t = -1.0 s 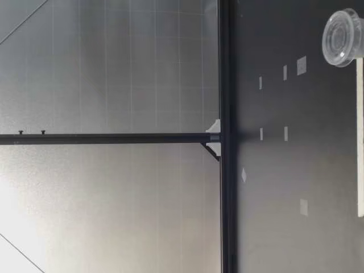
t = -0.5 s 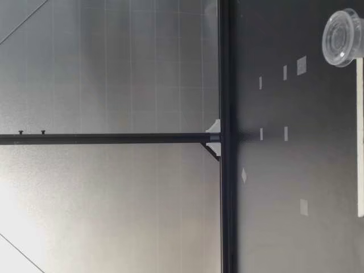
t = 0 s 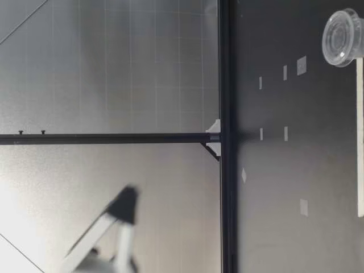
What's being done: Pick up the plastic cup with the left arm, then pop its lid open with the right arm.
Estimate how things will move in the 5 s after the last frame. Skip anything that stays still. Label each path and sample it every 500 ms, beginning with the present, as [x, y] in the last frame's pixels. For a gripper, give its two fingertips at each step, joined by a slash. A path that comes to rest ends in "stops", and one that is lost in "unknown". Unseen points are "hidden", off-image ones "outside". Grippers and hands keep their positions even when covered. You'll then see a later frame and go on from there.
clear plastic cup: [348, 38] [348, 38] [348, 38] [348, 38] [347, 37] [346, 36] [345, 35] [349, 35] [354, 34] [345, 38] [148, 88]
clear plastic lid: [340, 38] [340, 38] [340, 38] [340, 38] [339, 38] [339, 36] [339, 35] [344, 28] [351, 20] [342, 26] [138, 83]
left gripper: [133, 187]/[129, 187] [226, 125]/[212, 128] [297, 91]/[273, 97] [322, 81]/[295, 89] [344, 79]/[316, 86] [353, 66]/[328, 75] [362, 53]/[339, 65] [363, 44]/[345, 56] [363, 38]/[350, 48] [363, 38]/[347, 48] [162, 80]/[164, 85]
right gripper: outside [253, 7]/[248, 8] [298, 13]/[290, 15] [313, 15]/[306, 18] [329, 22]/[321, 25] [336, 20]/[328, 23] [342, 17]/[334, 21] [351, 14]/[342, 18] [359, 11]/[351, 15] [325, 4]/[318, 5] outside

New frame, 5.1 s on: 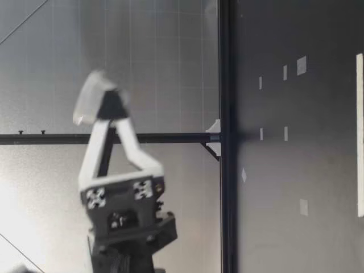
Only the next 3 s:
clear plastic cup: [100, 100] [95, 101] [89, 106] [95, 103] stops
clear plastic lid: [87, 97] [82, 99] [73, 106] hidden hidden hidden hidden
left gripper: [112, 90]/[118, 94] [106, 89]/[113, 94] [99, 88]/[108, 94] [104, 87]/[112, 92] stops
right gripper: outside [126, 48]/[75, 34] [85, 73]/[29, 54] [56, 68]/[27, 45] [76, 56]/[73, 54] [80, 56]/[76, 54] [82, 56]/[78, 54]

